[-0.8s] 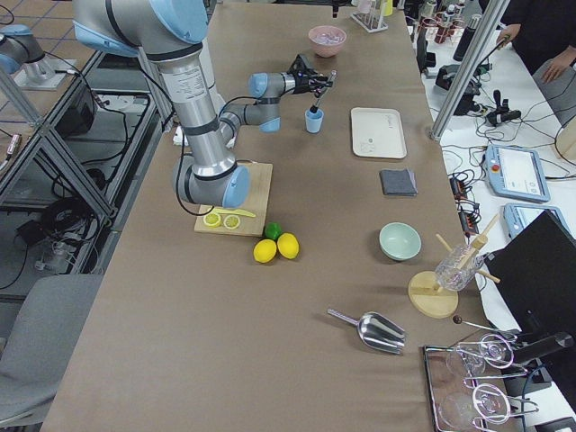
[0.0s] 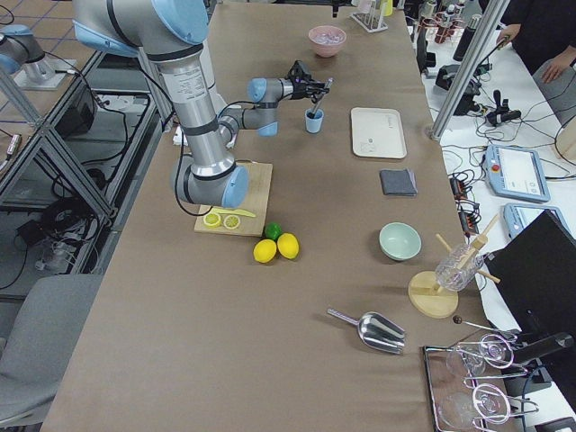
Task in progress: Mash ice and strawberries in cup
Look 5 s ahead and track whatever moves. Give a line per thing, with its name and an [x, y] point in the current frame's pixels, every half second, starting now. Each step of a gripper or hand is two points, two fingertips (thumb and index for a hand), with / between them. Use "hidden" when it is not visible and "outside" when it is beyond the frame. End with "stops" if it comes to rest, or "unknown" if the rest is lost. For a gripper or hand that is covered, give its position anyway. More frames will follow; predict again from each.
steel muddler with black tip: [320, 98] [321, 96] [321, 93] [321, 93] [320, 97] [322, 103] [330, 114] [339, 126] [340, 147] [329, 185] [327, 213]
robot's right gripper: [326, 87]/[329, 91] [326, 86]/[329, 91] [327, 73]/[330, 78] [326, 83]/[329, 87] [324, 88]/[328, 92] [325, 86]/[328, 90] [335, 70]/[338, 74] [352, 93]/[355, 97] [355, 141]/[357, 146] [345, 185]/[346, 190] [343, 215]/[344, 221]

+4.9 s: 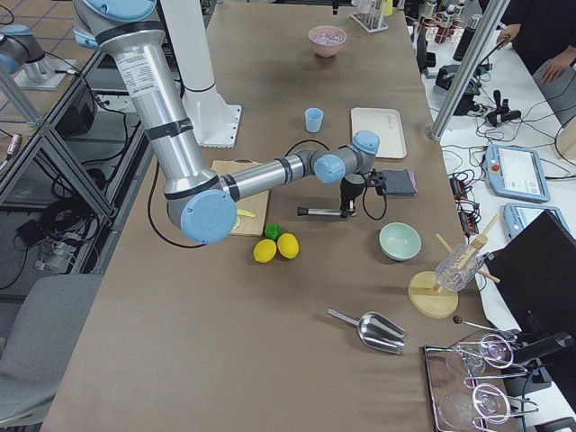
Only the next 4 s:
steel muddler with black tip: [327, 212] [329, 219] [332, 225] hidden hidden hidden hidden hidden hidden
long rod with green handle: [477, 68] [477, 68] [477, 68] [478, 67] [479, 66] [482, 61] [489, 49] stops
hand on the left: [506, 41]/[498, 44] [506, 41]/[498, 44] [506, 41]/[498, 44] [505, 39]/[498, 43] [505, 38]/[498, 42] [508, 29]/[501, 33] [517, 7]/[512, 9] [517, 10]/[510, 13] [517, 13]/[508, 17]
robot's left gripper: [333, 6]/[333, 17] [334, 6]/[333, 17] [334, 6]/[334, 17] [337, 7]/[337, 17] [343, 1]/[343, 10] outside outside outside outside
robot's right gripper: [342, 211]/[343, 217] [346, 224]/[347, 229] [352, 219]/[354, 234] [359, 229]/[361, 253] [345, 265]/[350, 295] [338, 274]/[343, 306] [335, 274]/[339, 306] stops

